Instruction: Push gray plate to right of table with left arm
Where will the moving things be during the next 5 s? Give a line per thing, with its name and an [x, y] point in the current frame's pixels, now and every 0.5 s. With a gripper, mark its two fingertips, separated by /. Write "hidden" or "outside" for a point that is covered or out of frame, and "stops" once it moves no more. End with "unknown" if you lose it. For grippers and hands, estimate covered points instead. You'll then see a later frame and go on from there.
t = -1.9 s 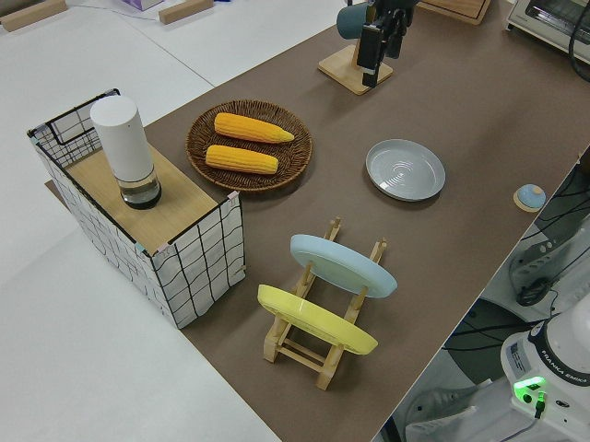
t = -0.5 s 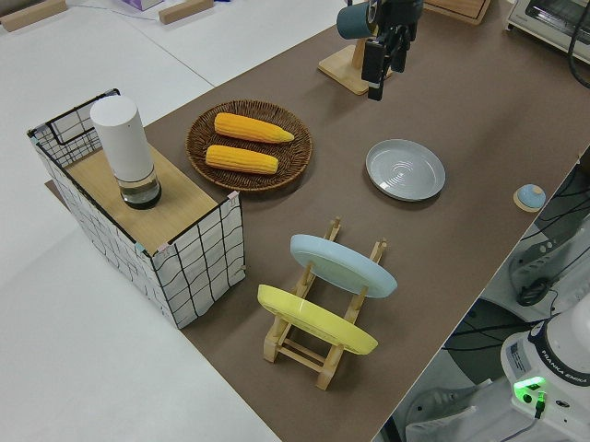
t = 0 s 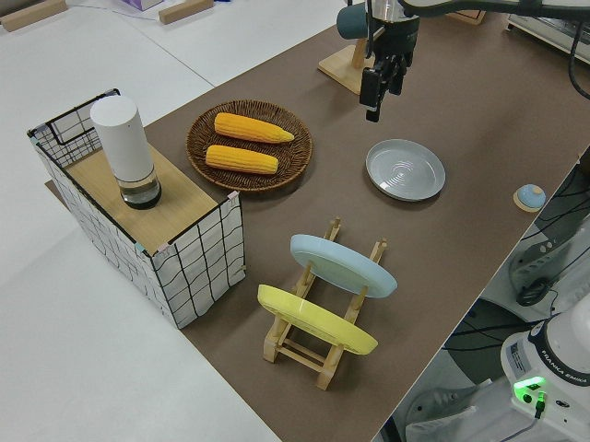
gray plate: [406, 170] [406, 170] [406, 170] [406, 170] [406, 170] [406, 170] [406, 168] [406, 167] [413, 159] [425, 147] [438, 135]
black robot gripper: [372, 120]/[395, 93] [371, 148]/[392, 121] [370, 173]/[390, 147] [375, 182]/[394, 157] [379, 191]/[397, 167] [383, 196]/[399, 175] [386, 194]/[397, 180] [389, 192]/[395, 185] [399, 185]/[404, 180] [416, 173]/[421, 168] [434, 161]/[438, 156]

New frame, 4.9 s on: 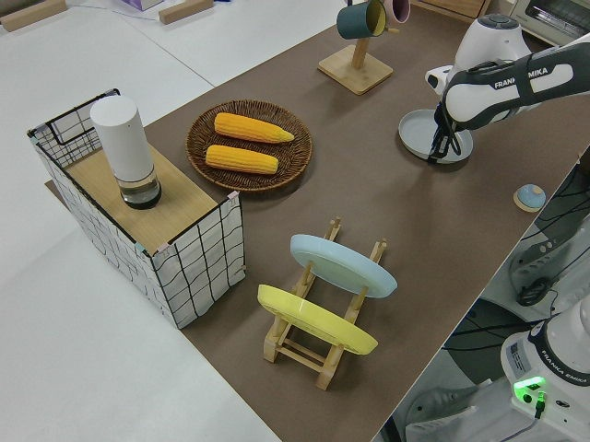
gray plate: [436, 136] [450, 126] [464, 115] [477, 104] [487, 95] [491, 91] [496, 88] stops
black robot gripper: [431, 162]/[436, 157] [448, 150]/[453, 146] [465, 139]/[469, 134] [481, 127]/[485, 122] [493, 118]/[496, 113] [498, 115]/[501, 109] [503, 112]/[506, 105] [506, 109]/[505, 97] [492, 103]/[486, 83] [434, 88]/[438, 69] [382, 75]/[396, 56]

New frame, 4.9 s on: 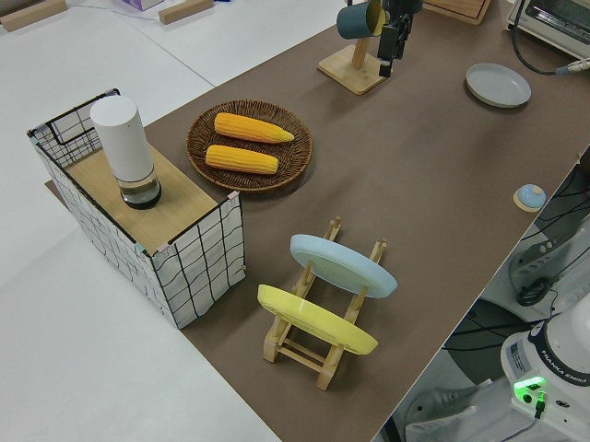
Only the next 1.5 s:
black robot gripper: [384, 75]/[397, 57] [364, 71]/[389, 50] [362, 75]/[389, 53] [361, 79]/[390, 57]

